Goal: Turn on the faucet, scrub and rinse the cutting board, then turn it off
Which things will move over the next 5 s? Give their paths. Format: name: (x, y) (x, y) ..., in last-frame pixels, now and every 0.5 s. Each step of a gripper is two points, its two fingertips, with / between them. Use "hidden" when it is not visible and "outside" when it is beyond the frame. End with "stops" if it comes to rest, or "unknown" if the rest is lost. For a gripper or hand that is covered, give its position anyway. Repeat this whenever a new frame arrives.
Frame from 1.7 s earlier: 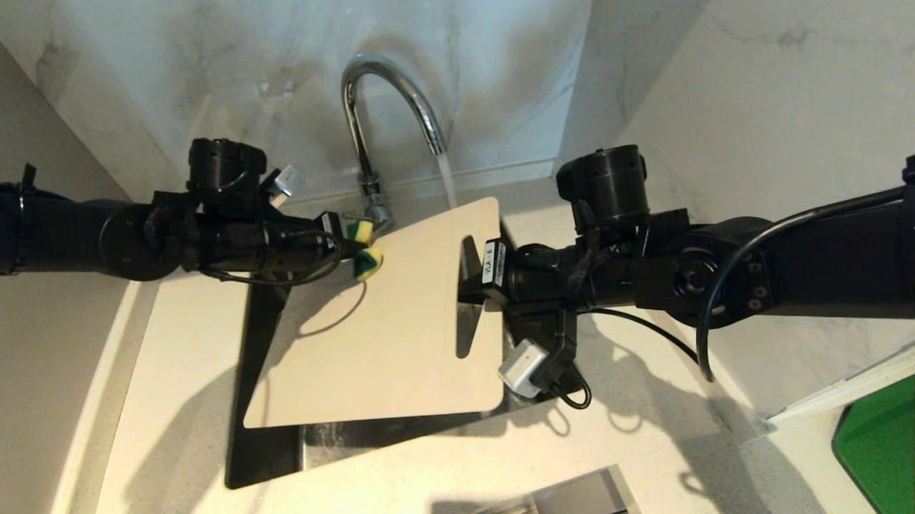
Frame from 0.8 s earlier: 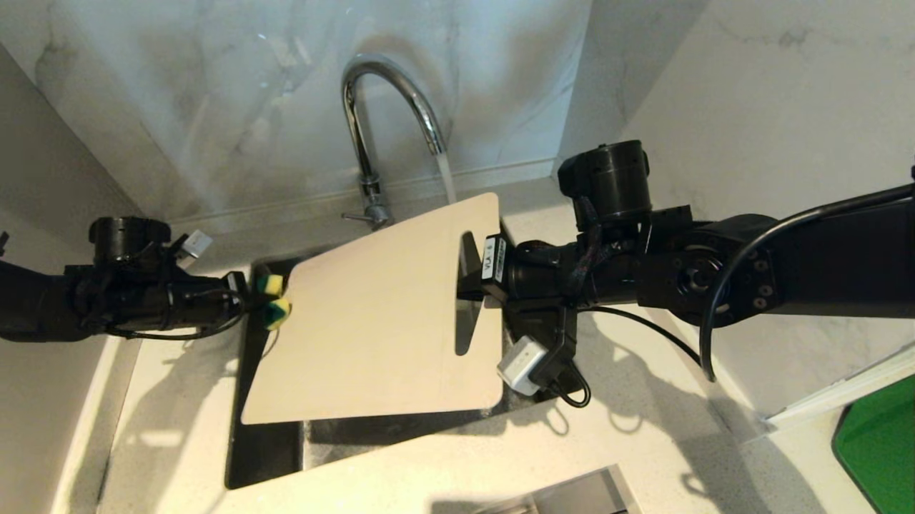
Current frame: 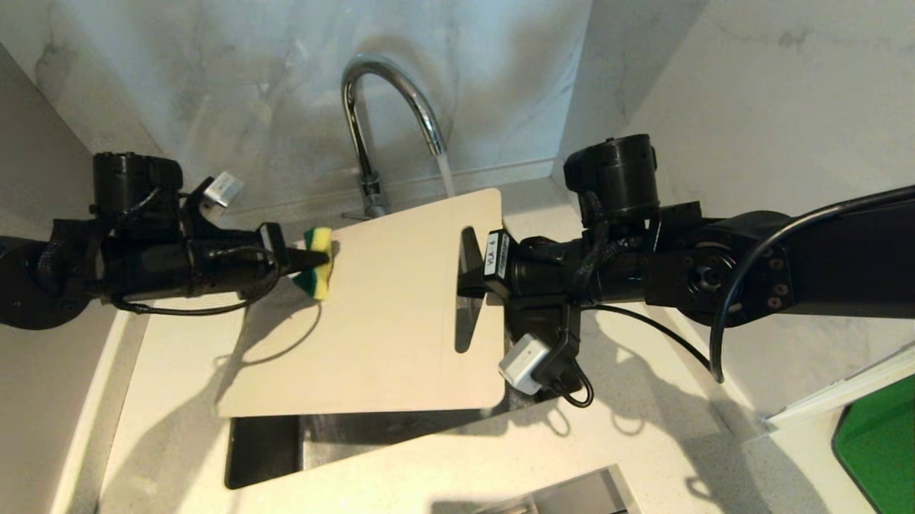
beige cutting board: (379, 314) (389, 319) (392, 319) (386, 315) (379, 311) (376, 310) (379, 305) (389, 302) (402, 301) (399, 301) (393, 299)
yellow and green sponge: (313, 264) (355, 286) (351, 305) (289, 318) (241, 317) (247, 281) (315, 299) (343, 333) (334, 356) (291, 368) (235, 367)
robot's left gripper: (322, 263)/(323, 263) (402, 284)/(403, 284) (355, 313)/(356, 313) (288, 318)/(289, 318) (237, 326)/(237, 325) (242, 276)/(243, 276) (335, 287)/(336, 286) (371, 344)/(372, 344) (342, 366)/(343, 366) (292, 372)/(292, 372) (234, 369)/(235, 369)

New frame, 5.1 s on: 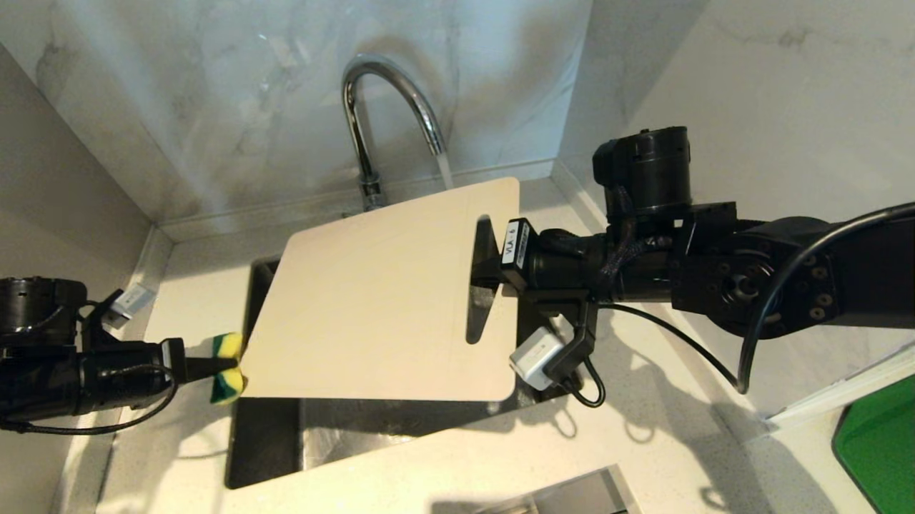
beige cutting board: (392, 298) (381, 284) (460, 294) (545, 305) (631, 317) (669, 355) (707, 393) (722, 408) (692, 404) (671, 392) (651, 389)
yellow and green sponge: (227, 367) (201, 297) (187, 262) (174, 229) (162, 196) (173, 208) (185, 219) (193, 227) (200, 228) stops
robot's left gripper: (229, 369)/(229, 369) (205, 303)/(206, 302) (168, 207)/(169, 206) (170, 200)/(171, 199) (171, 200)/(171, 199) (180, 210)/(180, 209) (191, 225)/(192, 224) (199, 231)/(199, 230) (205, 232)/(206, 231) stops
robot's right gripper: (466, 277)/(462, 274) (474, 268)/(470, 265) (526, 215)/(523, 209) (637, 219)/(638, 210) (708, 344)/(710, 336) (752, 426)/(753, 418) (786, 465)/(787, 457) (770, 458)/(770, 450) (747, 450)/(747, 442) (723, 430)/(723, 422) (697, 452)/(696, 443)

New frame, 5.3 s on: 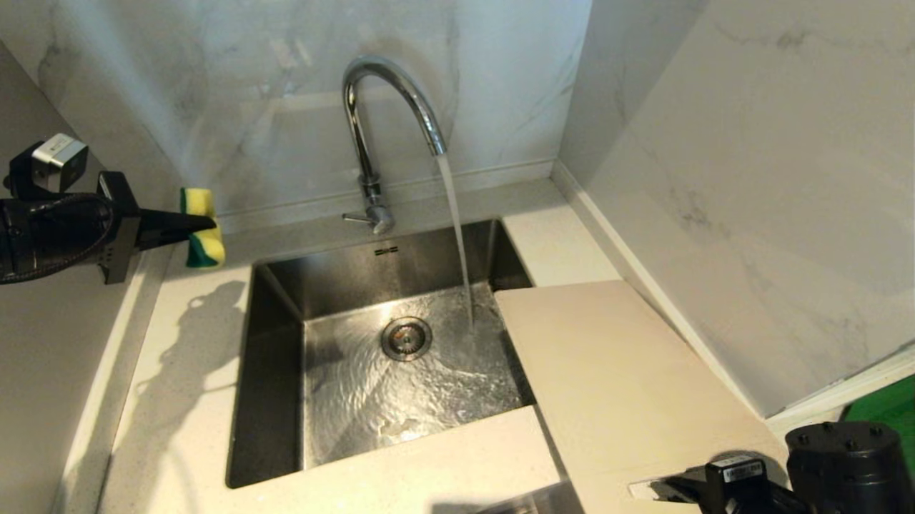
beige cutting board: (642, 405) (623, 409) (609, 415) (593, 415) (586, 416) (582, 417) stops
yellow and green sponge: (202, 227) (208, 226) (212, 224) (218, 229) (222, 230) (224, 231) (222, 228) (210, 217) (186, 202) (168, 199) (162, 201)
robot's left gripper: (207, 232)/(207, 231) (213, 229)/(213, 228) (216, 226)/(216, 225) (222, 231)/(222, 229) (226, 234)/(226, 233) (227, 234)/(227, 233) (226, 232)/(226, 231) (216, 219)/(217, 218) (190, 207)/(191, 205) (172, 201)/(173, 200) (167, 206)/(168, 205)
robot's right gripper: (677, 506)/(674, 492) outside/(646, 513) outside outside outside outside outside outside outside/(603, 487) (605, 508)/(617, 406) (603, 438)/(656, 352)

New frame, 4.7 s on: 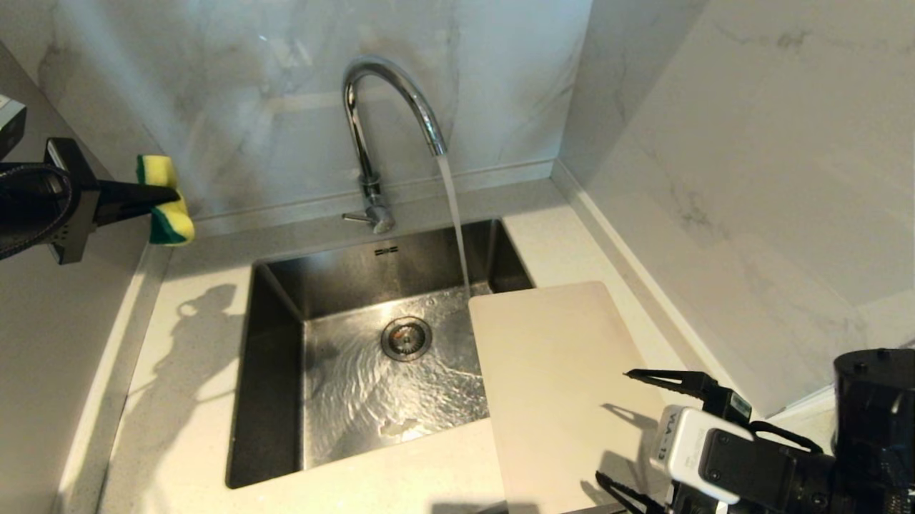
yellow and green sponge: (164, 200) (159, 203) (159, 208) (161, 215) (166, 224) (169, 228) (175, 231) (183, 234) (187, 247) (191, 264) (194, 288)
robot's left gripper: (171, 204)/(171, 203) (165, 207)/(166, 206) (165, 214)/(166, 213) (166, 217)/(167, 216) (170, 228)/(171, 227) (174, 233)/(175, 232) (179, 238)/(180, 237) (188, 242)/(189, 241) (198, 240)/(199, 239) (200, 243)/(201, 242) (199, 288)/(200, 288)
robot's right gripper: (603, 481)/(633, 381) (620, 399)/(668, 345) (704, 346)/(705, 345) (773, 363)/(775, 362) (862, 435)/(864, 434) outside outside outside outside outside outside

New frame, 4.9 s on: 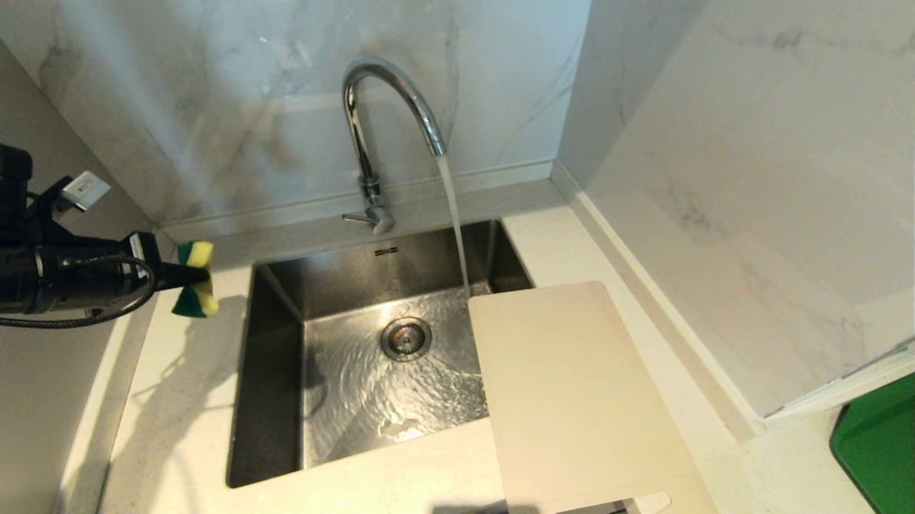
yellow and green sponge: (194, 278) (188, 347) (189, 371) (190, 383) (192, 394) stops
robot's left gripper: (200, 280)/(200, 280) (193, 350)/(194, 350) (194, 392)/(195, 391) (176, 403)/(201, 394) (144, 382)/(196, 365) (179, 321)/(211, 306) (245, 218)/(246, 217) (316, 180)/(317, 179) (354, 205)/(355, 205) (371, 220)/(372, 220) (377, 226)/(378, 225)

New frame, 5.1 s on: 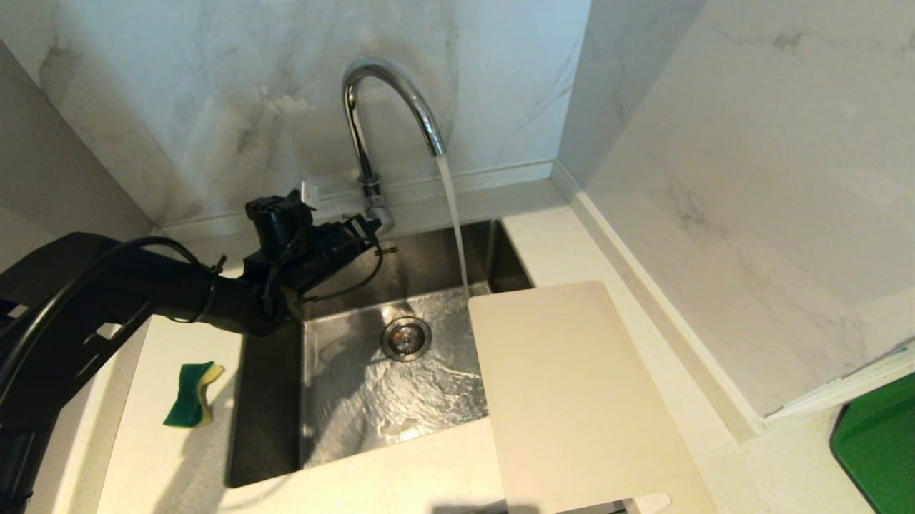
robot's left gripper: (377, 224)/(378, 224) (372, 210)/(373, 210) (361, 207)/(362, 207) (353, 200)/(353, 200) (350, 196)/(350, 195) (270, 188)/(270, 187) (96, 223)/(97, 223) outside outside outside outside

